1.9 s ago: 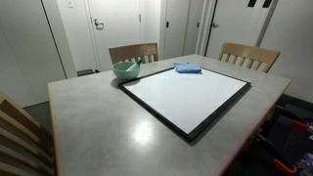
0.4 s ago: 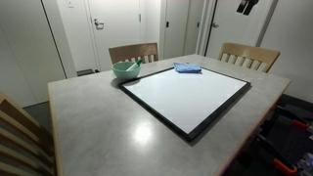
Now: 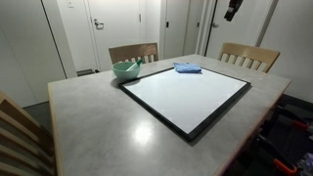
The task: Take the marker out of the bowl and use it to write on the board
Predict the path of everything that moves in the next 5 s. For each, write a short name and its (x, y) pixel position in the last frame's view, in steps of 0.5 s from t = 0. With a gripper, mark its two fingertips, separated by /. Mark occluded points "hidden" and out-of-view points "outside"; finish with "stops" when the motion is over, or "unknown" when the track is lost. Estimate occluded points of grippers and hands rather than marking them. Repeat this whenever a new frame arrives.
gripper: (228, 20)/(227, 19) (220, 23)/(220, 22) (206, 22)/(207, 19) (180, 29)/(186, 26) (163, 37)/(172, 37) (160, 38)/(169, 38) (154, 47)/(165, 49) (144, 53)/(153, 58) (142, 52)/(151, 57) (139, 57)/(148, 61) (137, 60)/(146, 65)

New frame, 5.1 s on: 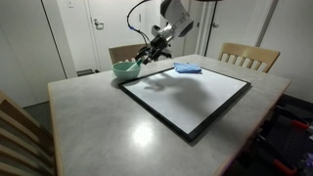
gripper: (136, 60)/(144, 65) (135, 60)/(142, 65) (134, 62)/(141, 66) (131, 63)/(138, 67) (130, 63)/(136, 68) (130, 64)/(134, 67) (130, 64)/(135, 67) (131, 65)/(135, 67) (132, 65)/(136, 68) (133, 66)/(134, 67) (130, 64)/(131, 65)

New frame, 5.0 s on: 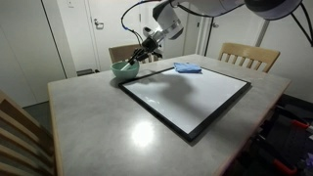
white marker with green cap: (127, 66) (128, 61) (128, 55) (133, 47) (139, 42) (144, 42) (149, 43) (153, 50) (159, 51) (170, 49) (169, 56)
gripper: (130, 64)/(131, 65) (124, 58)/(125, 59) (128, 50)/(130, 50) (132, 39)/(133, 39) (141, 32)/(142, 32) (146, 30)/(147, 30) (148, 36)/(148, 36) (153, 43)/(153, 44) (159, 44)/(159, 44) (171, 41)/(171, 41) (170, 48)/(171, 49)

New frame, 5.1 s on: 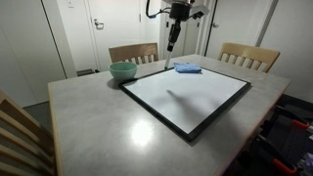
white marker with green cap: (168, 58) (169, 65) (171, 70) (169, 70) (165, 70) (164, 70) (164, 70) (165, 71) (166, 71) stops
gripper: (169, 50)/(170, 51) (169, 56)/(169, 57) (172, 64)/(172, 65) (170, 62)/(170, 63) (165, 62)/(165, 64) (164, 63)/(165, 64) (164, 63)/(165, 65) (165, 63)/(165, 65) (166, 64)/(166, 65) stops

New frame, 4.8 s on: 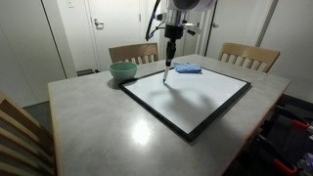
white marker with green cap: (167, 71) (169, 72) (171, 72) (171, 72) (171, 67) (174, 62) (173, 64) (172, 66) (171, 68) stops
gripper: (167, 64)/(168, 66) (169, 65)/(170, 66) (171, 65)/(172, 66) (171, 65)/(172, 66) (171, 59)/(172, 60) (175, 55)/(175, 56) (178, 57)/(178, 58) (175, 61)/(175, 62) (171, 61)/(171, 62) stops

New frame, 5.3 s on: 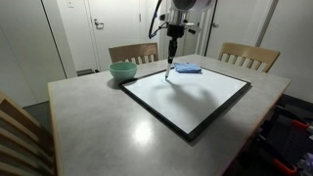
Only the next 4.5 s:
white marker with green cap: (169, 68) (169, 68) (170, 69) (172, 69) (174, 70) (174, 70) (176, 66) (179, 64) (179, 66) (178, 69)
gripper: (169, 62)/(170, 63) (170, 62)/(170, 63) (171, 62)/(171, 63) (172, 63)/(173, 64) (174, 63)/(174, 64) (174, 63)/(175, 64) (176, 59)/(177, 60) (179, 55)/(180, 56) (180, 59)/(181, 60) (178, 62)/(178, 63)

